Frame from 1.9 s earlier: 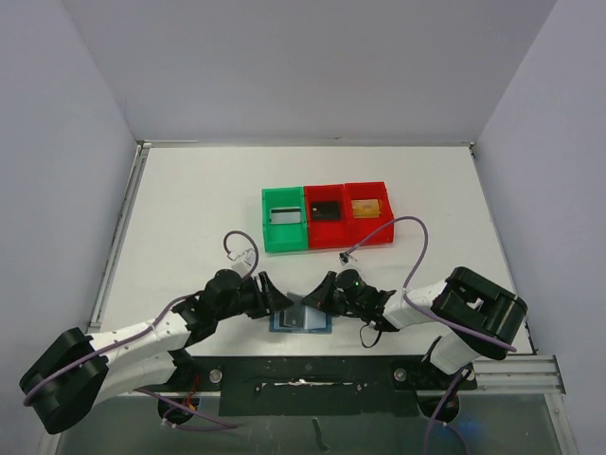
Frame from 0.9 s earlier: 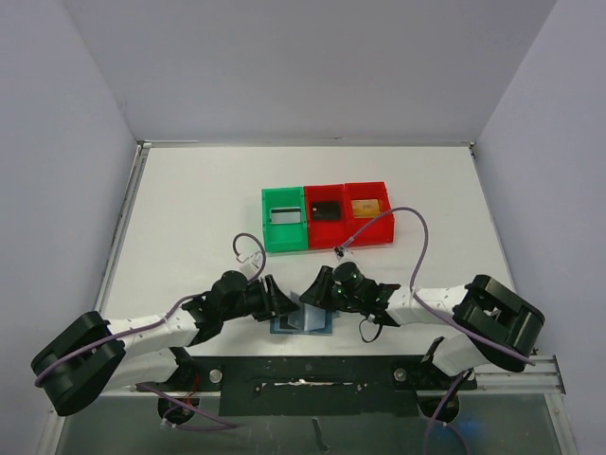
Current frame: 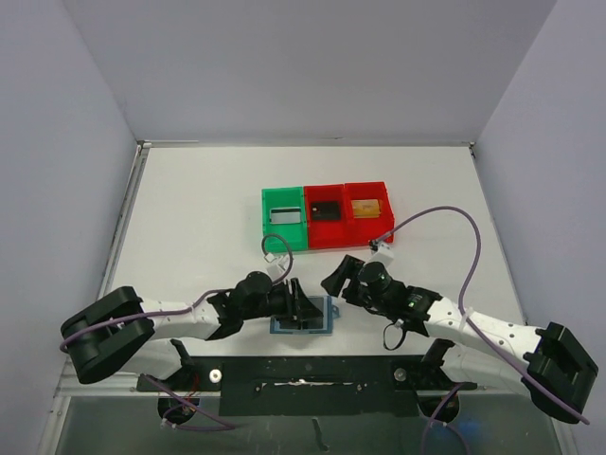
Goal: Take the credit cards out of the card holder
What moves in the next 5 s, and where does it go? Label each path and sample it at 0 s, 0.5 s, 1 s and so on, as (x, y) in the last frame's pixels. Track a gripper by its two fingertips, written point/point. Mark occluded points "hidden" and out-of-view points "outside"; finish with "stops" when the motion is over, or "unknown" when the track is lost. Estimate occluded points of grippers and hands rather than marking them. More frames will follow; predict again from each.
robot's left gripper: (316, 314)/(322, 313) (300, 304)/(307, 303) (291, 302)/(300, 300) (292, 307)/(301, 305) (304, 314)/(310, 312) (306, 315)/(311, 313) (308, 313)/(310, 313) stops
robot's right gripper: (323, 283)/(340, 290) (317, 287)/(334, 292) (311, 302)/(320, 304) (316, 310)/(322, 311) (316, 311)/(320, 312) (316, 310)/(320, 311) (318, 310)/(321, 311) (318, 310)/(323, 311) (317, 307)/(322, 308) (318, 310)/(321, 311) (322, 311)/(325, 312)

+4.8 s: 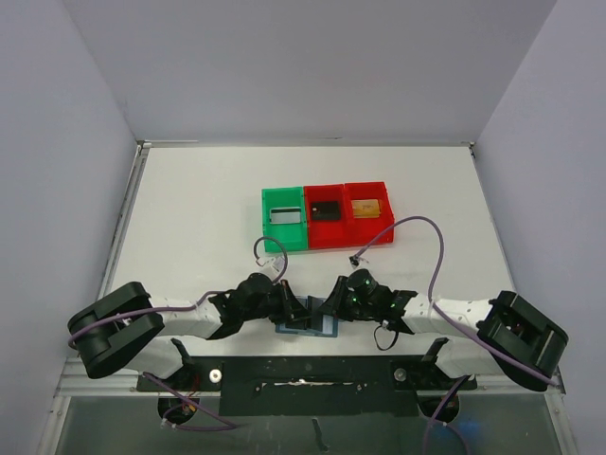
blue card holder: (307, 317) (311, 316) (315, 315) stops
black credit card: (315, 314) (315, 313) (314, 311) (312, 309) (310, 306) (293, 302) (277, 290) (272, 287) (274, 279) (279, 273) (287, 270)
black credit card: (295, 315) (301, 314) (304, 313) stops
robot's left gripper: (311, 314)/(311, 314) (312, 313)/(312, 313) (312, 313)/(313, 313) (315, 316)/(315, 316) (310, 308)/(310, 308) (292, 305)/(292, 305) (277, 293)/(277, 293) (271, 291)/(271, 291) (267, 282)/(267, 282) (280, 280)/(280, 280) (284, 275)/(284, 275)
robot's right gripper: (320, 310)/(322, 311) (321, 310)/(324, 311) (319, 310)/(324, 311) (323, 311)/(327, 312) (321, 304)/(326, 305) (318, 305)/(325, 306) (311, 296)/(322, 297) (311, 286)/(332, 286) (315, 268)/(340, 267) (309, 255)/(323, 254) (300, 263)/(305, 261)

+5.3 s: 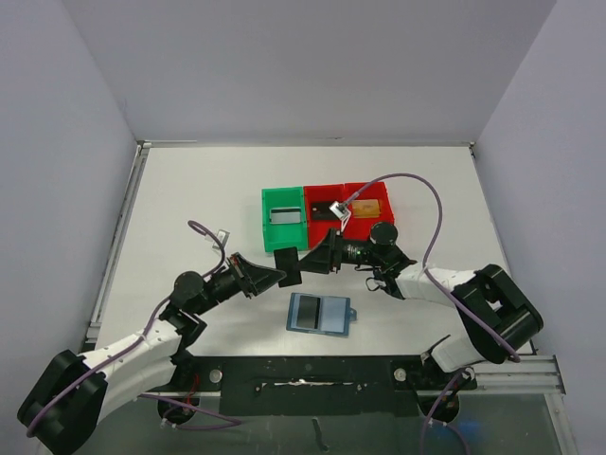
black credit card: (288, 266) (291, 269) (288, 273) (288, 274) (290, 272) (296, 265) (331, 240) hidden hidden hidden hidden
robot's left gripper: (286, 272)/(286, 272) (288, 275)/(288, 275) (286, 280)/(286, 280) (285, 279)/(285, 279) (287, 279)/(287, 279) (280, 275)/(286, 278) (246, 253)/(265, 251) (181, 239)/(204, 231) (179, 249)/(201, 240) (182, 247)/(205, 240) (184, 245)/(207, 238)
robot's right gripper: (294, 267)/(295, 265) (288, 269)/(288, 268) (292, 272)/(292, 271) (291, 274)/(291, 273) (290, 272)/(290, 272) (295, 264)/(295, 264) (335, 237)/(335, 237) (348, 223)/(348, 223) (339, 217)/(339, 217) (330, 209)/(330, 209) (327, 201)/(327, 201)

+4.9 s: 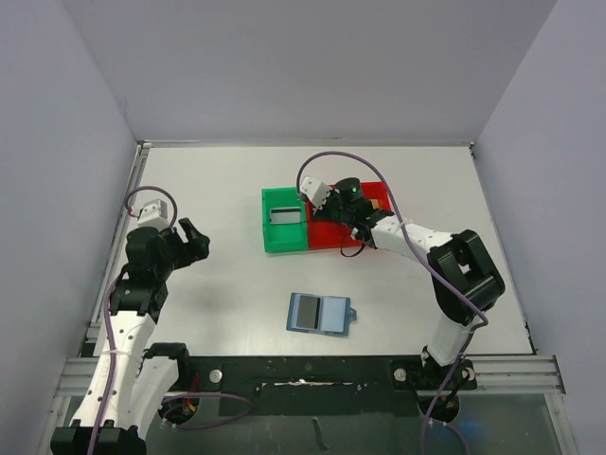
robot's left gripper: (184, 245)/(207, 238) (187, 247)/(210, 240) (190, 249)/(213, 243) (190, 249)/(212, 243) (192, 249)/(214, 244) (193, 249)/(215, 244) (198, 249)/(218, 245) (252, 268)/(262, 268) (283, 287)/(290, 288) (292, 293)/(297, 293) (290, 305)/(295, 305)
robot's right gripper: (327, 202)/(327, 202) (326, 205)/(326, 205) (326, 206)/(326, 206) (323, 212)/(326, 203) (323, 209)/(328, 196) (332, 192)/(362, 176) (335, 251)/(357, 253) (313, 293)/(325, 295) (314, 304)/(320, 305) (318, 305)/(323, 308) (319, 305)/(323, 306)

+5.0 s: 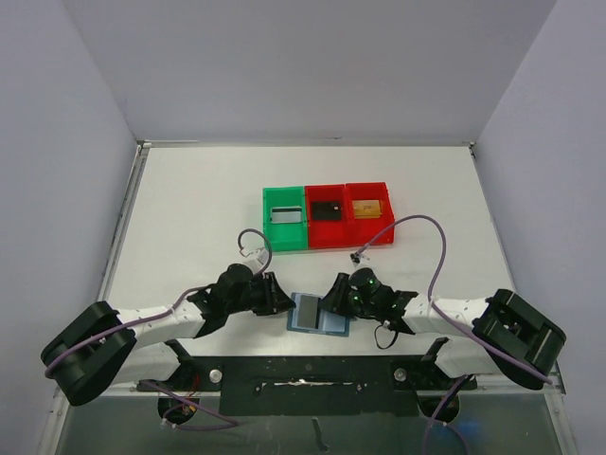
robot's left gripper: (291, 304)/(295, 304) (292, 301)/(298, 301) (299, 306)/(304, 306) (302, 308)/(302, 308) (300, 308)/(302, 308) (302, 310)/(306, 311) (301, 310)/(304, 310) (300, 309)/(305, 309) (307, 309)/(309, 309) (310, 323)/(310, 323) (309, 319)/(309, 319)

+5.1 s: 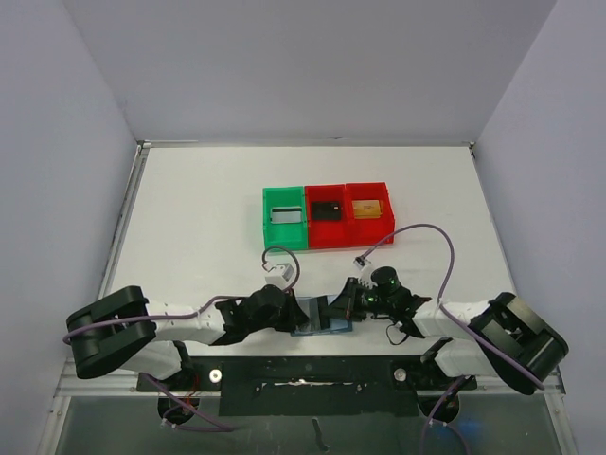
black credit card: (320, 313) (323, 311) (321, 309) (322, 309) (321, 309) (321, 310) (321, 309) (321, 307) (322, 306) (323, 301) (329, 288)
robot's left gripper: (308, 319)/(308, 319) (306, 312)/(311, 313) (311, 311)/(313, 311) (313, 311)/(314, 311) (312, 311)/(313, 311) (311, 312)/(312, 312) (311, 313)/(313, 313) (313, 314)/(313, 314) (313, 314)/(313, 314) (304, 311)/(308, 311) (278, 285)/(292, 287)
robot's right gripper: (323, 313)/(323, 313) (325, 311)/(325, 311) (324, 309)/(325, 310) (323, 307)/(325, 309) (323, 304)/(324, 305) (322, 308)/(323, 309) (321, 308)/(321, 308) (322, 306)/(324, 307) (321, 306)/(321, 306) (326, 304)/(326, 304) (334, 287)/(334, 287)

